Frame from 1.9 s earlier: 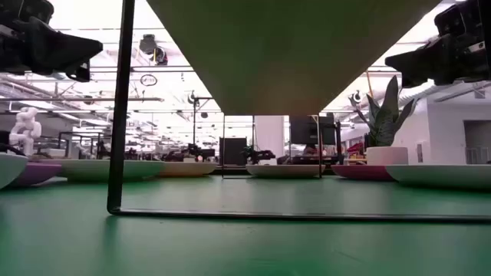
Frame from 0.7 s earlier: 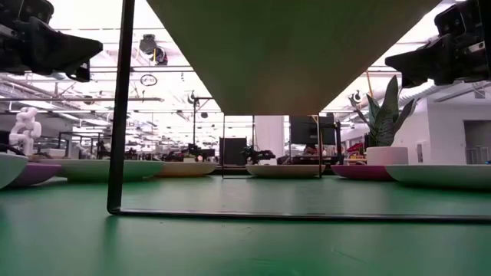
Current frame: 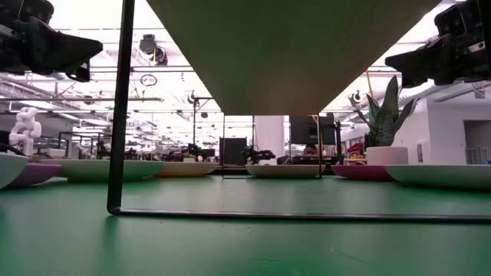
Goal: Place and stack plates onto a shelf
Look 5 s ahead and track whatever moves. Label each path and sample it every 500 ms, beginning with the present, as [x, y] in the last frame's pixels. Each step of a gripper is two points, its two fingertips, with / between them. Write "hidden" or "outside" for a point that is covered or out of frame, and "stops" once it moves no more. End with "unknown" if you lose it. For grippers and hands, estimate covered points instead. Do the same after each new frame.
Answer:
robot's left gripper: [100, 45]/[98, 43] [100, 45]/[98, 43] [100, 45]/[98, 43] [100, 45]/[98, 44] [100, 45]/[98, 43] [101, 45]/[98, 44] [101, 45]/[98, 44] [101, 45]/[99, 44] [103, 25]/[101, 23] outside [132, 10]/[131, 8]
robot's right gripper: [385, 72]/[385, 72] [385, 72]/[385, 72] [385, 72]/[385, 72] [385, 63]/[385, 63] [384, 41]/[384, 41] outside outside outside outside [365, 23]/[365, 23] [388, 62]/[388, 62]

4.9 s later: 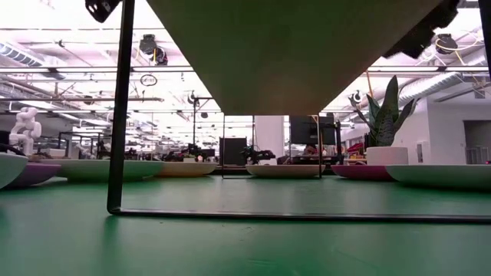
white plate: [463, 176] [463, 176] [463, 176] [463, 176] [465, 175] [466, 174] [464, 168] [461, 126] [452, 65] [416, 58] hidden
robot's left gripper: outside [135, 27]/[133, 25] [133, 28]/[132, 26] [133, 29]/[132, 27] [134, 27]/[133, 25] [136, 25]/[134, 23] [136, 25]/[134, 23] [136, 25]/[134, 23] [142, 20]/[140, 18] [148, 10]/[147, 8] [147, 11]/[146, 9]
robot's right gripper: [382, 55]/[382, 55] [428, 81]/[428, 81] outside outside outside outside outside outside outside [455, 43]/[455, 43] [356, 49]/[356, 49]

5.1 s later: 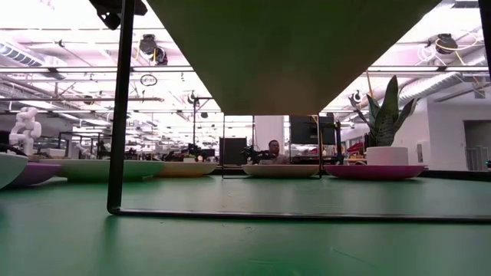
robot's left gripper: [147, 11]/[146, 9] [147, 11]/[146, 9] [146, 12]/[145, 10] [146, 12]/[145, 10] [146, 12]/[145, 10] [146, 12]/[145, 10] [144, 12]/[143, 10] [133, 19]/[132, 17] [114, 66]/[113, 64] [50, 119]/[47, 119] [39, 148]/[37, 148]
robot's right gripper: [339, 46]/[339, 46] [295, 51]/[295, 51] [292, 55]/[292, 55] [300, 70]/[300, 70] [303, 76]/[302, 76] [305, 71]/[303, 71] [306, 62]/[297, 60] [319, 1]/[313, 6] outside outside outside

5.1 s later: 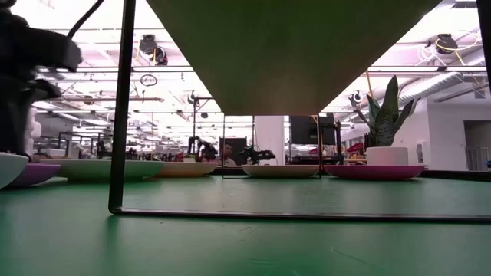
purple plate: [6, 173] [6, 173] [4, 160] [3, 146] [4, 142] [13, 167] [12, 175] [11, 169] [8, 153] [29, 71] [93, 17]
robot's left gripper: [10, 153]/[7, 153] outside outside outside outside outside outside outside outside outside outside

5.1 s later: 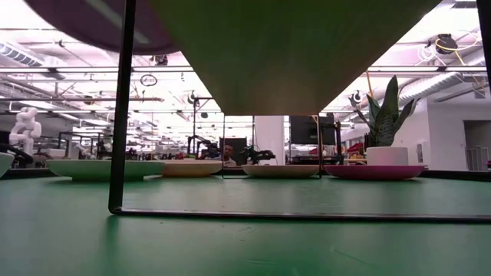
purple plate: [107, 8] [152, 8] [196, 8] [222, 8] hidden hidden hidden hidden hidden hidden hidden
robot's left gripper: outside outside [152, 1]/[148, 2] outside outside outside outside outside [153, 34]/[148, 33] [158, 41]/[154, 39] [158, 41]/[154, 40]
robot's right gripper: outside outside outside outside outside outside outside [359, 54]/[361, 53] [371, 120]/[374, 118] [373, 155]/[375, 150] [371, 167]/[373, 163]

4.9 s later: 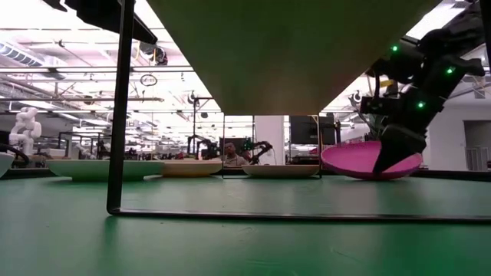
pink plate: [372, 160] [373, 172] [373, 169] [377, 151] [386, 124] [384, 90] hidden hidden hidden hidden hidden
robot's right gripper: [372, 167]/[374, 163] [371, 167]/[372, 163] [373, 170]/[373, 169] [364, 136]/[364, 136] [371, 101]/[371, 101] [369, 69]/[369, 69] [341, 22]/[341, 22] [295, 16]/[295, 16] [281, 53]/[281, 53] stops

